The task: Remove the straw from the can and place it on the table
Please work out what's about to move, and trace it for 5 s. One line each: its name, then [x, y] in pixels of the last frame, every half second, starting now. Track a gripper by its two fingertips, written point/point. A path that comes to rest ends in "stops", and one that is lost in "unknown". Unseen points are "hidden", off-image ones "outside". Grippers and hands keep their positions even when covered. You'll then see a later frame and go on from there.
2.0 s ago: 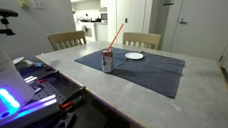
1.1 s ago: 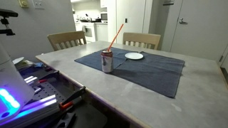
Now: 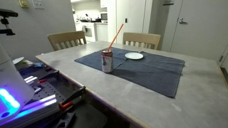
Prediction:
gripper: outside [105, 7]/[96, 9] [115, 19]/[107, 18] [116, 20]/[107, 19] [120, 27]/[110, 26] [125, 29]/[113, 27] [125, 29]/[116, 28] [123, 29]/[119, 29] [122, 29]/[121, 29] [122, 29]/[121, 29] [120, 26]/[119, 26]

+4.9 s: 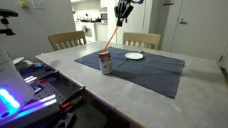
orange patterned straw: [109, 41] [107, 40] [108, 40] [110, 39] [112, 36] [115, 30] [116, 25] [107, 23] [100, 33] [102, 42] [105, 51]
gripper: [120, 26]/[119, 26] [119, 24]/[118, 24] [120, 24]/[119, 24] [121, 23]/[120, 23] [123, 19]/[122, 19] [125, 13]/[124, 14] [126, 7]/[125, 7] [115, 9]/[114, 9] [107, 22]/[106, 21] [106, 30]/[105, 30] [109, 32]/[105, 31]

